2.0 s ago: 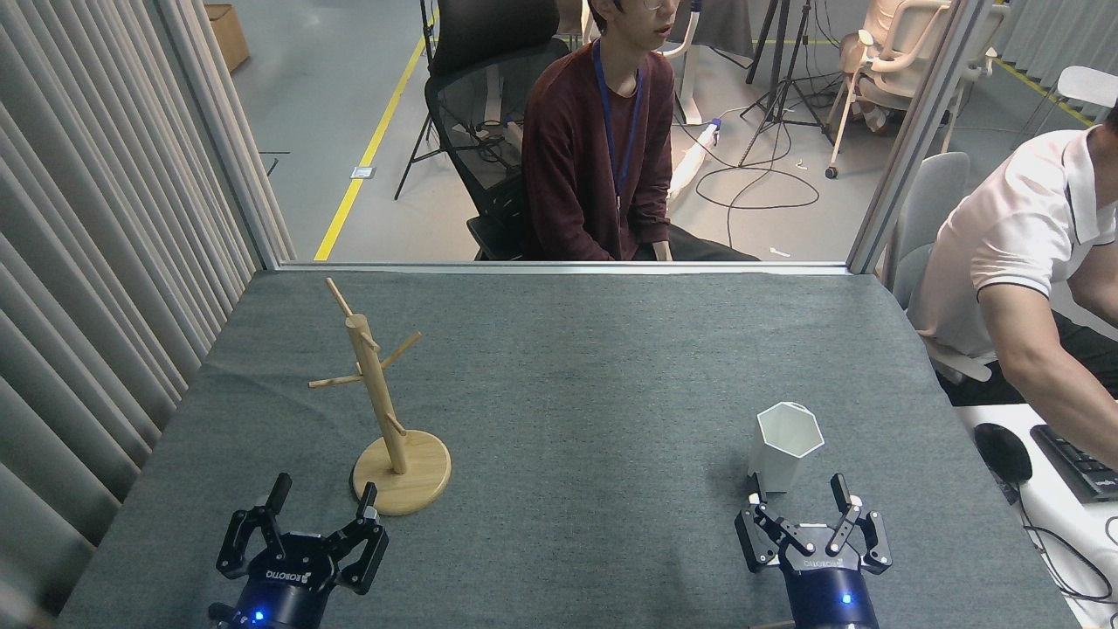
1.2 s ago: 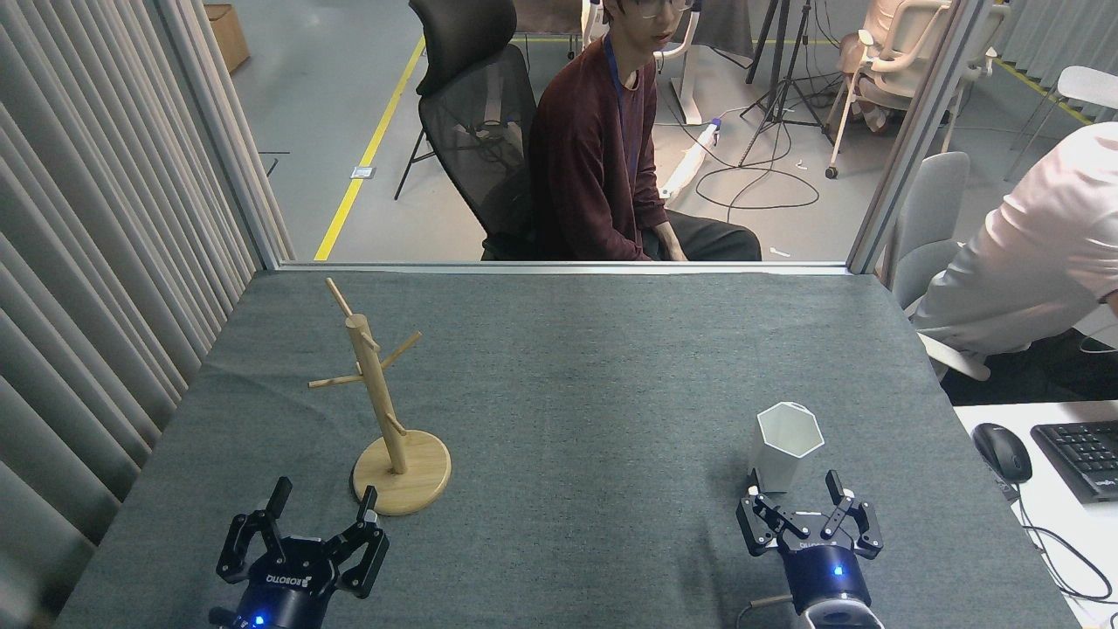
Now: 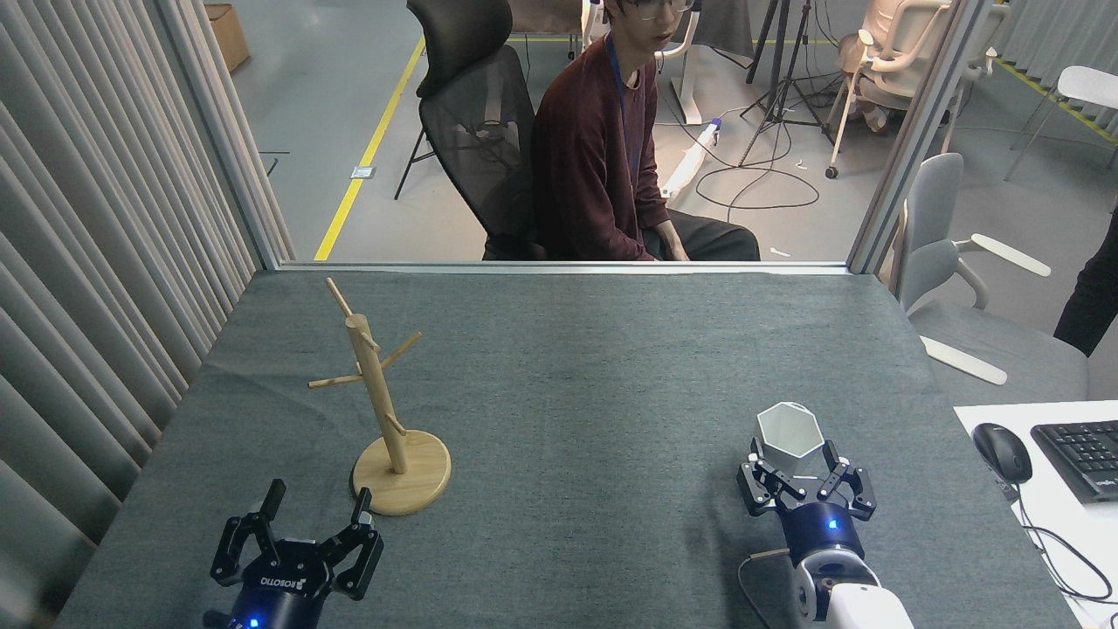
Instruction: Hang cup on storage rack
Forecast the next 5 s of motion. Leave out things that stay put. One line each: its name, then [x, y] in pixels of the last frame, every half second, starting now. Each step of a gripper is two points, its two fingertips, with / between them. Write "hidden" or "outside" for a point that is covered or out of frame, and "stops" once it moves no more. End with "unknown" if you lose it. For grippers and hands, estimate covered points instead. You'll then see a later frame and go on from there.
white hexagonal cup: [784, 446] [791, 439] [720, 406] [578, 438] [506, 470] [473, 486] [464, 497] [458, 507] [456, 503] stops
robot's left gripper: [285, 480]/[364, 486] [285, 478]/[364, 484] [355, 484]/[427, 509] [415, 508]/[484, 543] [421, 505]/[490, 539] [422, 500]/[492, 535] [428, 493]/[499, 528] [428, 488]/[499, 523] [440, 485]/[493, 511] stops
robot's right gripper: [820, 442]/[756, 442] [812, 435]/[767, 434] [753, 378]/[705, 386] [591, 444]/[540, 468] [527, 468]/[473, 497] [496, 484]/[441, 516] [488, 496]/[433, 529] [483, 503]/[429, 536] [487, 504]/[421, 543] [497, 496]/[418, 543] [573, 449]/[486, 478]

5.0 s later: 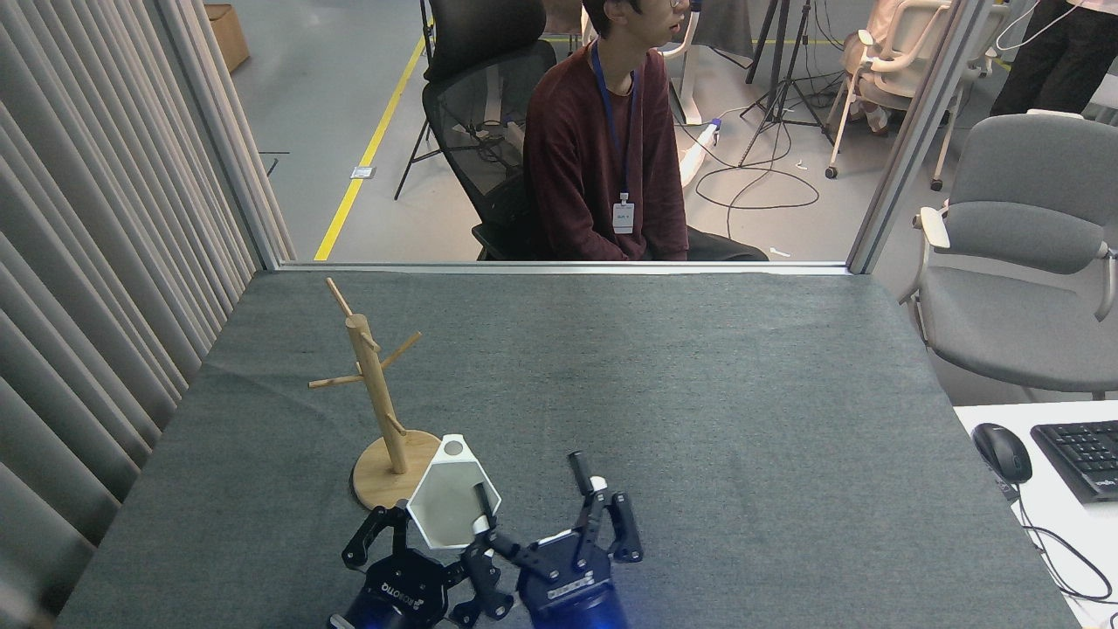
white hexagonal cup: [452, 496] [417, 485] [326, 459] [308, 429] [321, 416] [330, 421] [332, 425] [334, 426] [348, 421] stops
robot's left gripper: [438, 481]/[491, 508] [412, 475]/[468, 497] [288, 462]/[351, 464] [265, 419]/[326, 425] [273, 404]/[339, 415] [289, 401]/[365, 417] [292, 408]/[368, 424] [292, 417]/[367, 433] [291, 445]/[366, 460] [264, 489]/[346, 491] [254, 535]/[330, 532]
robot's right gripper: [572, 450]/[484, 478] [778, 509]/[703, 503] [795, 518]/[719, 514] [793, 508]/[718, 504] [792, 508]/[717, 504] [790, 513]/[716, 508] [788, 511]/[714, 507] [788, 511]/[715, 506] [789, 509]/[715, 503] [793, 511]/[718, 508] [799, 513]/[724, 511]

